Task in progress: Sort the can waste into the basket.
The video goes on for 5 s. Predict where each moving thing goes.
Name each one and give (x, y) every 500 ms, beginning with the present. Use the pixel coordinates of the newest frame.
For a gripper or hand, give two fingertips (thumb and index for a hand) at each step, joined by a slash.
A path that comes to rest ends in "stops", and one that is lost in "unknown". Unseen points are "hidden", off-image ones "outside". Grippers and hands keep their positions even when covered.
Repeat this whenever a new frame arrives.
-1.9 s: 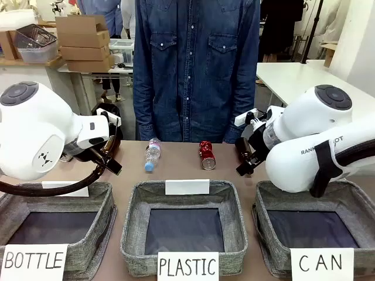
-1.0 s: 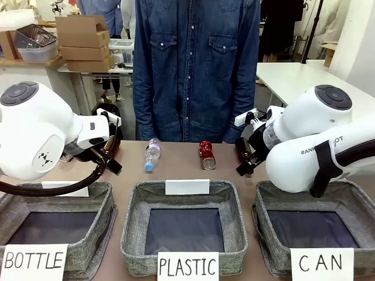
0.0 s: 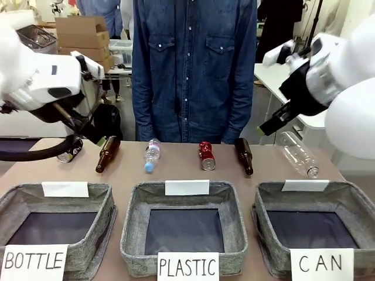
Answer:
small plastic bottle with blue cap: (152, 155) (152, 155) (152, 155) (152, 155) (152, 155) (163, 124) (177, 87) (186, 73) (175, 153) (163, 233) (167, 229)
hand on the left: outside outside outside (151, 138)/(146, 142) (154, 135)/(147, 141) (162, 110)/(159, 116) (170, 79)/(174, 86) (177, 69)/(185, 76) (179, 139)/(180, 151) (180, 209)/(175, 225) (170, 181)/(164, 192)
robot's left gripper: (100, 141)/(78, 123) (85, 144)/(72, 134) (28, 113)/(37, 130) stops
robot's right gripper: (284, 111)/(261, 128) (296, 114)/(278, 116) (352, 122)/(353, 93) (353, 124)/(352, 93) (291, 127)/(270, 110) (260, 124)/(235, 114) (324, 126)/(304, 107) (283, 132)/(261, 118) (338, 130)/(321, 107) (319, 122)/(300, 102) (302, 124)/(282, 107)

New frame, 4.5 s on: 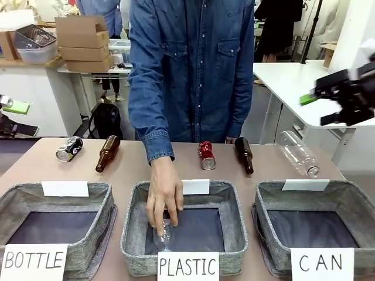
small plastic bottle with blue cap: (163, 233) (167, 229) (171, 226) stops
crushed red can: (207, 155) (207, 155) (207, 155) (207, 155) (207, 155) (207, 155) (206, 154) (204, 151) (215, 151) (277, 164) (306, 171)
large clear plastic bottle: (299, 154) (299, 154) (299, 154) (299, 154) (299, 154) (299, 154) (300, 154) (304, 155) (298, 146) (249, 92) (212, 62)
hand on the left: (180, 209)/(175, 225) (170, 181)/(164, 192) (159, 152)/(154, 160) outside outside outside outside outside outside outside outside
hand on the right: (227, 143)/(231, 148) outside outside outside outside outside outside outside (278, 143)/(294, 142) (244, 85)/(234, 106) (218, 72)/(196, 81)
robot's right gripper: (319, 122)/(300, 102) (302, 124)/(282, 107) (261, 132)/(236, 123) (227, 149)/(204, 146) (215, 154)/(194, 153) (210, 155)/(196, 155) (209, 159)/(199, 159) (202, 159)/(202, 159) (194, 158)/(194, 158) (259, 186)/(259, 186) (289, 198)/(289, 198)

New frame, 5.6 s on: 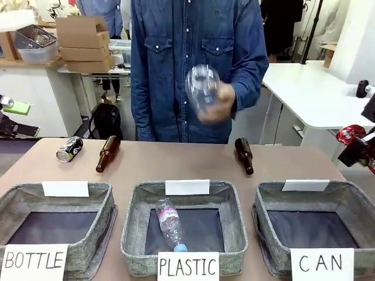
small plastic bottle with blue cap: (171, 224) (171, 224) (160, 224) (151, 223) stops
crushed red can: (366, 150) (350, 154) (324, 195) (301, 230) stops
large clear plastic bottle: (203, 90) (187, 211) (186, 220) (185, 227) stops
brown glass bottle: (108, 153) (108, 153) (108, 153) (108, 153) (108, 153) (108, 153) (108, 153) (108, 153) (108, 153) (123, 132) (147, 98)
hand on the left: outside outside outside outside outside outside outside outside (154, 126)/(152, 132) (157, 110)/(157, 116) (162, 84)/(166, 89)
hand on the right: (213, 87)/(198, 115) (189, 186)/(202, 203) (183, 193)/(193, 215) (178, 184)/(187, 205) (191, 171)/(198, 187) (204, 157)/(210, 168) (217, 144)/(221, 149) (220, 143)/(223, 148) outside outside outside
robot's left gripper: (28, 111)/(37, 131) (28, 111)/(37, 131) (28, 111)/(37, 131) (28, 111)/(37, 131) (28, 111)/(37, 131) (28, 111)/(37, 131) (28, 111)/(37, 131) (28, 111)/(37, 131) (35, 128)/(33, 135) (27, 147)/(17, 131) (34, 153)/(25, 140)
robot's right gripper: (353, 171)/(353, 171) (344, 170)/(334, 171) (347, 171)/(330, 171) (353, 169)/(325, 169) (338, 168)/(317, 154) (324, 133)/(320, 94) (336, 139)/(332, 100) stops

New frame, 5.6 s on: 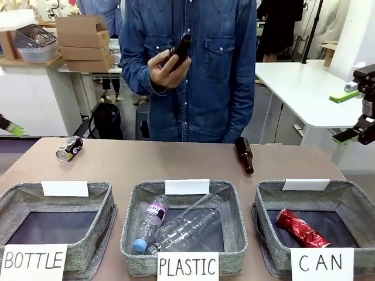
brown glass bottle: (176, 57) (139, 100) (103, 144) (75, 178) (49, 209) (39, 222) stops
hand on the left: (169, 52)/(177, 57) (141, 95)/(137, 102) (113, 138)/(98, 147) (110, 148)/(94, 159) (113, 148)/(99, 162) (140, 140)/(135, 147) (148, 140)/(144, 145) outside outside outside outside
hand on the right: outside outside outside outside outside outside outside (215, 143)/(220, 148) (214, 143)/(221, 147) (226, 140)/(234, 145) (229, 141)/(243, 149)
robot's left gripper: (23, 135)/(15, 128) (76, 149)/(64, 143) (41, 135)/(29, 131) outside outside outside (30, 134)/(29, 133) (70, 155)/(62, 147) (74, 149)/(59, 142) (78, 151)/(62, 145) (71, 151)/(71, 151)

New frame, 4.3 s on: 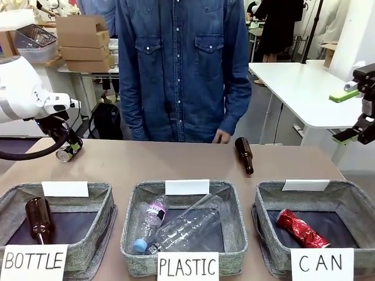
brown glass bottle: (244, 155) (242, 153) (227, 135) (195, 65) (176, 53) (159, 55) (133, 84) (70, 222) (69, 222) (66, 222) (66, 223)
black soda can: (70, 149) (70, 149) (70, 149) (69, 148) (52, 143) (31, 136) (13, 130) hidden hidden hidden (60, 187)
hand on the left: outside outside outside (169, 132)/(166, 139) (166, 108)/(161, 120) (161, 78)/(155, 96) (145, 81)/(134, 102) (83, 214)/(56, 229) (88, 204)/(62, 215) (156, 135)/(152, 139) outside
hand on the right: (214, 142)/(221, 146) (235, 139)/(246, 146) (219, 131)/(232, 140) (196, 71)/(186, 74) (203, 85)/(194, 87) (218, 117)/(215, 121) (229, 143)/(232, 148) (226, 142)/(229, 146) (225, 142)/(229, 146) outside (215, 143)/(220, 149)
robot's left gripper: (76, 149)/(60, 142) (76, 152)/(66, 149) (73, 154)/(67, 151) (72, 154)/(66, 151) (68, 138)/(64, 136) outside/(6, 145) outside outside outside outside (52, 198)/(64, 192)

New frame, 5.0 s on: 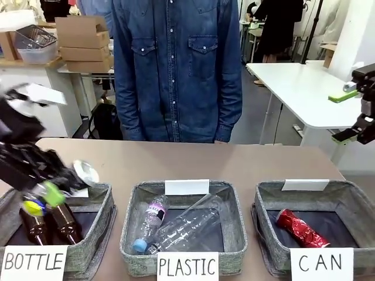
crushed red can: (302, 229) (302, 229) (302, 229) (302, 229) (304, 229) (310, 226) (315, 223) (315, 219) stops
black soda can: (60, 187) (127, 192) (195, 196) (260, 198) (303, 198) (306, 220) (308, 237) stops
robot's left gripper: (52, 198)/(64, 192) (120, 192)/(125, 184) (128, 200)/(134, 191) (270, 209)/(269, 195) (304, 211)/(303, 197) (314, 212)/(310, 183) (313, 211)/(309, 182) (282, 193)/(277, 167) (162, 134)/(158, 128) (86, 112)/(93, 123) (104, 111)/(109, 119)
robot's right gripper: (336, 139)/(332, 101) (336, 139)/(332, 101) (361, 141)/(359, 100) outside outside outside outside outside (316, 147)/(311, 115) (292, 103)/(303, 49) (280, 112)/(286, 60)

